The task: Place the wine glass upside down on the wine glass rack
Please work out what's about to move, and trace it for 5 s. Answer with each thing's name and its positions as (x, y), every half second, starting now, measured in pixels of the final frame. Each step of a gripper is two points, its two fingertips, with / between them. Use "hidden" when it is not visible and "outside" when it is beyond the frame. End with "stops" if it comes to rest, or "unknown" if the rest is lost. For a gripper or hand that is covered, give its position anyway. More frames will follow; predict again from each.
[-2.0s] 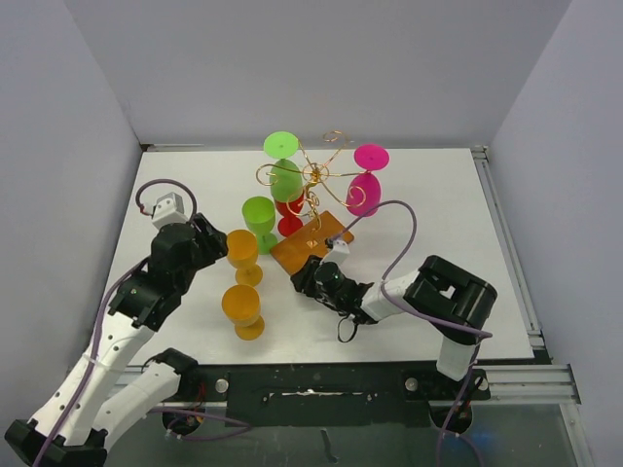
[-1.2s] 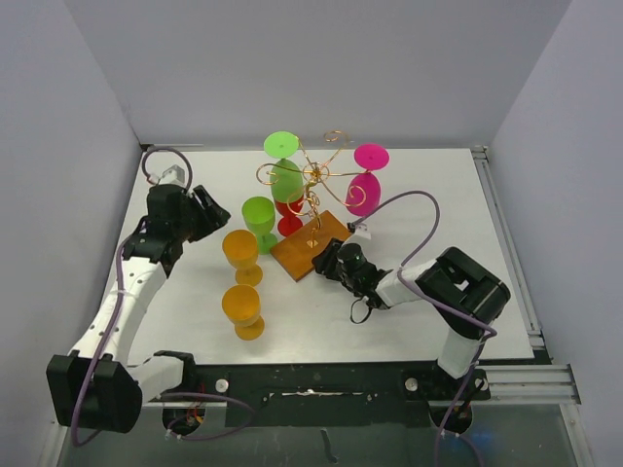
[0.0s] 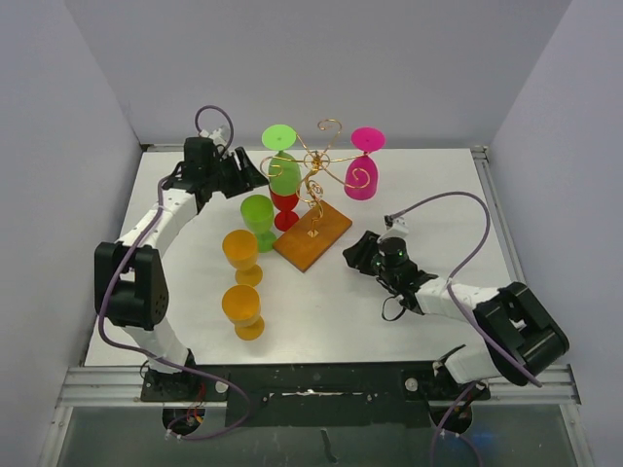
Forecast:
red wine glass: (284, 204) (284, 204) (276, 195) (267, 189) (241, 181) (214, 135) (221, 106) (276, 99) (337, 112) (359, 128) (359, 135)
robot's left gripper: (254, 186)/(266, 181) (262, 186)/(272, 182) (253, 180)/(257, 179) (249, 177)/(249, 177) (224, 170)/(224, 170) (191, 133)/(191, 133) (179, 106)/(179, 106) (226, 88)/(226, 88) (296, 101)/(296, 101) (316, 117)/(316, 117) (317, 126)/(317, 126)
robot's right gripper: (347, 252)/(355, 254) (357, 256)/(366, 259) (362, 257)/(370, 260) (369, 259)/(378, 263) (374, 256)/(384, 259) (369, 246)/(381, 249) (365, 224)/(379, 225) (365, 182)/(382, 177) (364, 158)/(375, 152) (374, 139)/(379, 139) (390, 121)/(387, 127)

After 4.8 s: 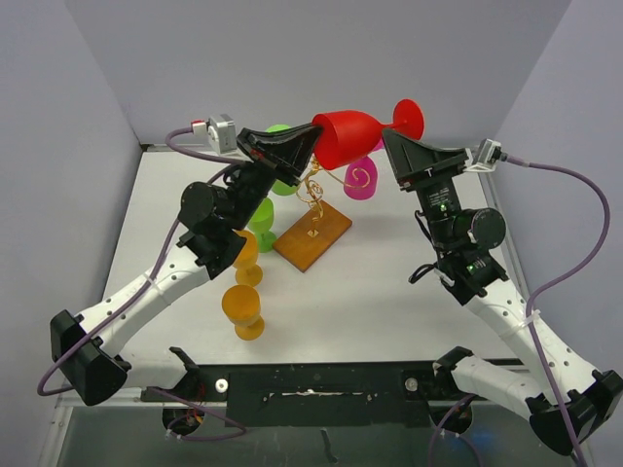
red wine glass: (360, 134) (357, 137) (361, 140) (369, 145) (372, 180) (375, 214) (377, 224) (379, 233) (379, 235) (371, 227) (355, 220)
robot's left gripper: (318, 124)/(318, 124) (314, 128)/(314, 128) (317, 136)/(317, 136) (312, 139)/(319, 146) (279, 141)/(296, 149) (287, 136)/(305, 144) (329, 157)/(343, 164) (355, 178)/(365, 183) (352, 182)/(364, 184) (359, 189)/(366, 189) (360, 196)/(360, 196)
robot's right gripper: (386, 128)/(385, 133) (386, 119)/(383, 126) (389, 116)/(388, 117) (405, 116)/(405, 116) (418, 146)/(418, 146) (390, 190)/(391, 189) (384, 209)/(386, 208) (382, 218)/(383, 217) (376, 220)/(378, 219) (371, 210)/(372, 208) (361, 215)/(365, 211)

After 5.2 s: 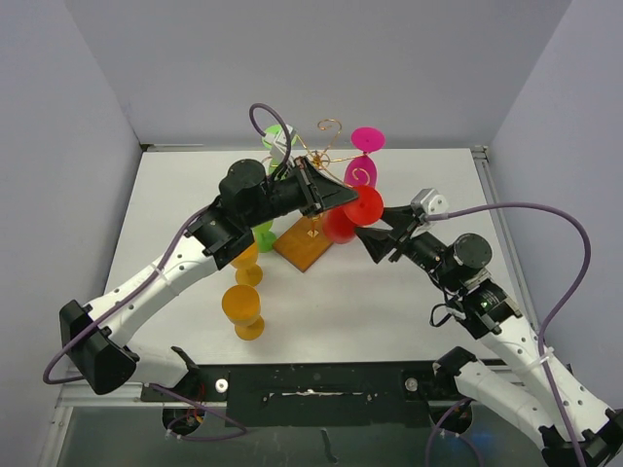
red wine glass: (349, 217) (362, 216) (372, 210) (370, 195) (362, 189) (357, 183) (357, 183) (349, 183) (344, 187) (342, 194) (349, 205)
pink wine glass: (363, 165) (363, 165) (363, 165) (361, 164) (358, 160) (355, 156) (355, 158) (364, 163) (363, 166) (367, 169) (372, 173)
robot's left gripper: (356, 192)/(356, 192) (366, 186)/(366, 186) (373, 175)/(373, 175) (369, 161)/(369, 161) (362, 155)/(362, 155) (358, 150)/(358, 150) (357, 150)/(357, 150) (353, 151)/(353, 151) (344, 158)/(344, 158) (342, 166)/(342, 166) (349, 175)/(349, 175)
robot's right gripper: (356, 224)/(371, 210) (377, 232)/(400, 214) (385, 232)/(410, 215) (391, 230)/(417, 214) stops

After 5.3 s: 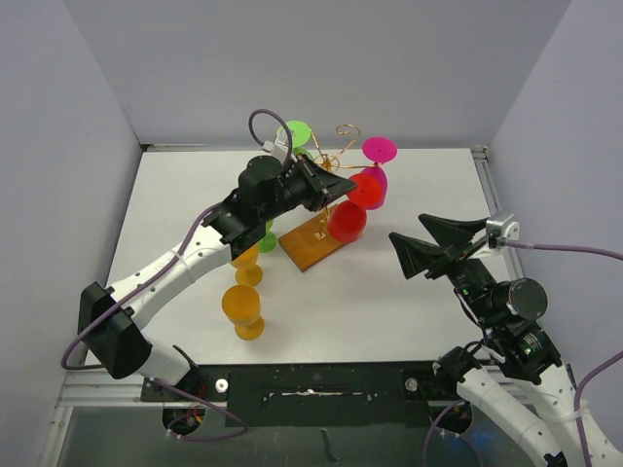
robot's left gripper: (353, 183)/(353, 183) (356, 186)/(356, 186) (357, 178)/(357, 178) (352, 177)/(354, 176) (347, 175)/(355, 170) (342, 175)/(350, 171) (341, 180)/(346, 177) (337, 194)/(342, 191) (322, 205)/(330, 205) (218, 209)/(246, 208) (171, 198)/(203, 191)
robot's right gripper: (392, 228)/(417, 213) (393, 227)/(418, 213) (393, 226)/(419, 213) (394, 225)/(419, 212) (393, 226)/(418, 213) (392, 226)/(418, 213) (393, 225)/(418, 213) (393, 224)/(419, 213) (383, 218)/(408, 209) (337, 226)/(359, 218) (268, 275)/(293, 261)

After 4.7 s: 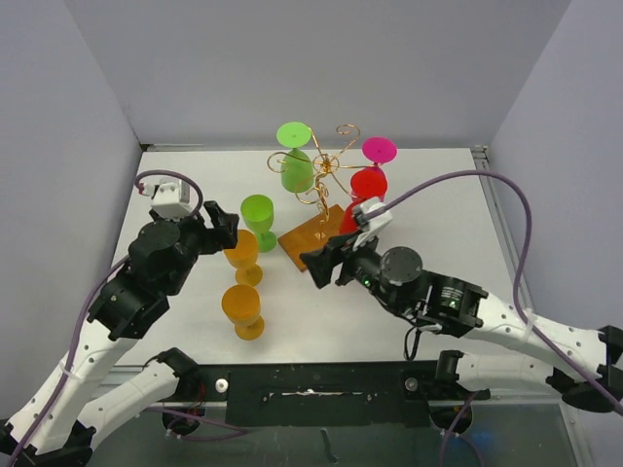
orange wine glass: (243, 310) (243, 310) (243, 310) (243, 310) (252, 311) (259, 266) (267, 218) (274, 171) (268, 167) (262, 172) (258, 177)
robot's left gripper: (204, 216)/(234, 214) (164, 194)/(196, 186) (156, 193)/(188, 183) (147, 198)/(179, 186) (144, 199)/(177, 186) (188, 198)/(220, 191) (214, 172)/(245, 173) (218, 166)/(235, 164) (242, 163)/(244, 155) (229, 151)/(228, 146) (235, 152)/(234, 148)
robot's right gripper: (304, 251)/(328, 238) (260, 280)/(283, 268) (249, 295)/(265, 286) (252, 302)/(260, 296) (263, 290)/(263, 290) (282, 264)/(282, 264) (301, 213)/(301, 213) (310, 160)/(310, 160) (307, 158)/(307, 158) (301, 165)/(301, 165) (298, 170)/(298, 170)

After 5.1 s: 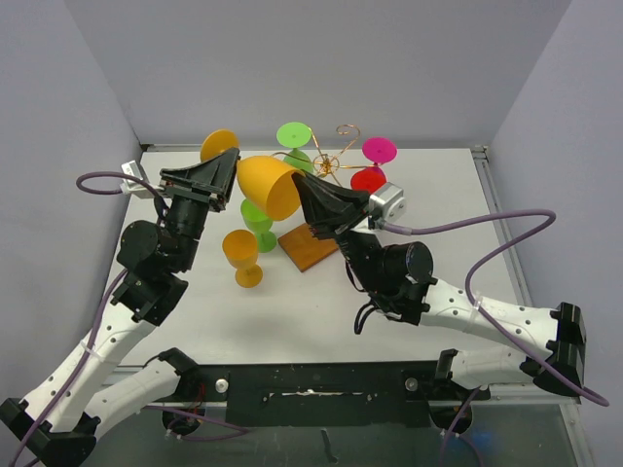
orange wine glass: (258, 178) (255, 182) (248, 198) (253, 226) (259, 235) (263, 235) (271, 239) (292, 235) (314, 231) (331, 222) (330, 213)
robot's left gripper: (235, 151)/(234, 148) (228, 145)/(228, 145) (226, 160)/(226, 160) (251, 199)/(251, 199) (267, 210)/(267, 210) (271, 213)/(271, 213) (277, 219)/(277, 219) (273, 220)/(279, 229) (257, 217)/(269, 228) (238, 211)/(253, 218) (232, 211)/(248, 217)
robot's right gripper: (297, 172)/(297, 172) (291, 197)/(303, 188) (292, 223)/(317, 202) (299, 185)/(327, 171) (291, 188)/(316, 184) (277, 201)/(295, 201) (281, 208)/(283, 209) (298, 205)/(298, 205) (319, 203)/(319, 203) (339, 193)/(339, 193) (334, 184)/(334, 184)

